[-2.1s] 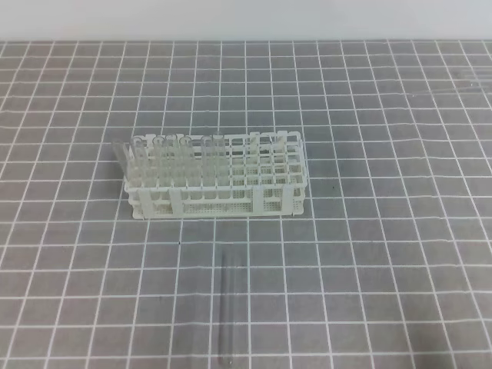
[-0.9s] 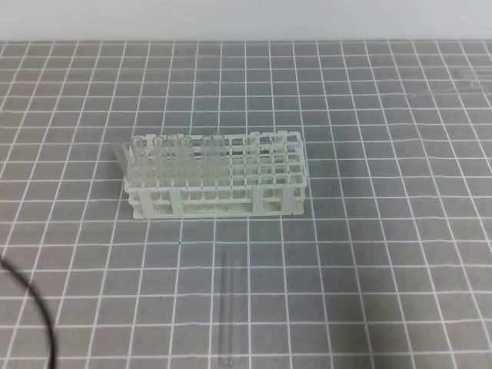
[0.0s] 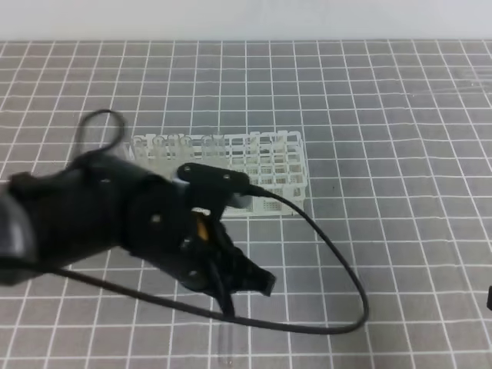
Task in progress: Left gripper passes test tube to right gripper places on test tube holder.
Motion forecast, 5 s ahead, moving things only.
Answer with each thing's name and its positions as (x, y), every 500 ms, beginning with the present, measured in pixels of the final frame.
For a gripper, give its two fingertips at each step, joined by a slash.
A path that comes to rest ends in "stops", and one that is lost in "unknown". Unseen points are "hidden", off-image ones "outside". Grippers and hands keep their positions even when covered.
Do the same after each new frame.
clear glass test tube: (227, 307) (227, 307) (226, 305) (223, 295) (220, 278) (202, 215) (186, 207) (200, 199) (207, 194) (214, 189) (221, 191)
left gripper: (201, 286)/(240, 288) (204, 303)/(240, 306) (210, 312)/(232, 317) (211, 315)/(221, 320) (207, 296)/(219, 302) (188, 230)/(206, 242) (180, 215)/(198, 224) (195, 204)/(213, 213) (200, 200)/(218, 209) (206, 196)/(223, 205) (211, 198)/(228, 208)
right gripper: (488, 304)/(490, 288) (488, 304)/(490, 288) (488, 297)/(490, 281) (487, 299)/(490, 282) (479, 299)/(483, 282) (429, 256)/(435, 240) (301, 212)/(307, 198) (255, 188)/(268, 172) (224, 171)/(256, 149) (193, 153)/(245, 127) (179, 150)/(233, 125)

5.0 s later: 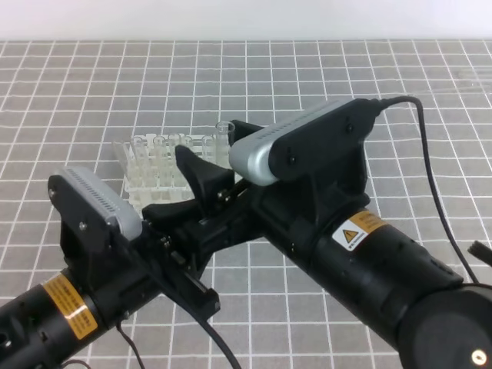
clear glass test tube: (221, 191) (220, 189) (220, 186) (250, 186) (281, 185) (287, 187) (288, 188) (288, 190) (281, 141) (265, 122) (247, 131)
left gripper: (211, 198)/(228, 208) (211, 197)/(229, 208) (211, 192)/(230, 211) outside outside outside outside (56, 339)/(68, 351) stops
right gripper: (179, 150)/(233, 125) (190, 141)/(224, 127) (197, 132)/(220, 123) (224, 135)/(246, 125) (251, 137)/(273, 127) (257, 139)/(279, 127) (258, 140)/(279, 128) (258, 141)/(280, 129) (263, 93)/(284, 83) (252, 76)/(272, 68) (231, 89)/(249, 82)

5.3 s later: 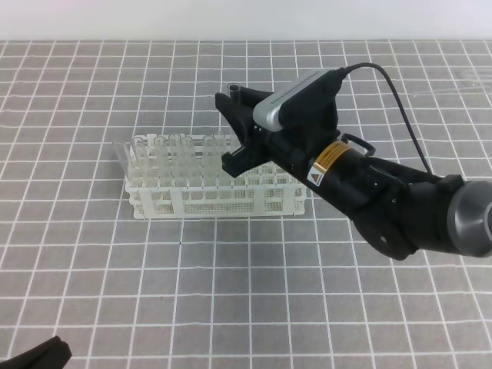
clear glass test tube: (235, 137) (235, 141) (236, 143) (238, 147) (238, 162) (238, 172) stops
right gripper: (218, 97)/(234, 90) (218, 102)/(233, 95) (220, 104)/(236, 97) (222, 109)/(237, 102) (222, 114)/(246, 98) (278, 117)/(300, 99) (418, 189)/(430, 172) (450, 269)/(461, 253) outside outside outside

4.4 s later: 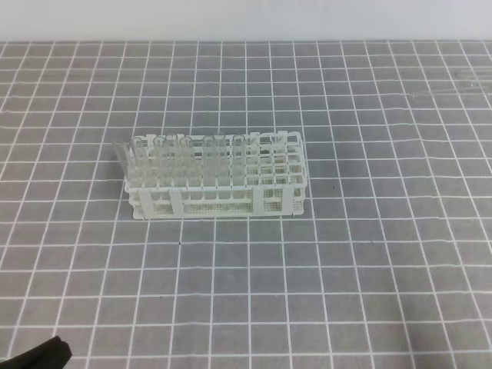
left gripper: (56, 339)/(68, 351) (56, 339)/(68, 351) (56, 339)/(68, 351) (55, 338)/(66, 349) (48, 333)/(60, 344) (42, 329)/(55, 339) outside outside outside outside outside

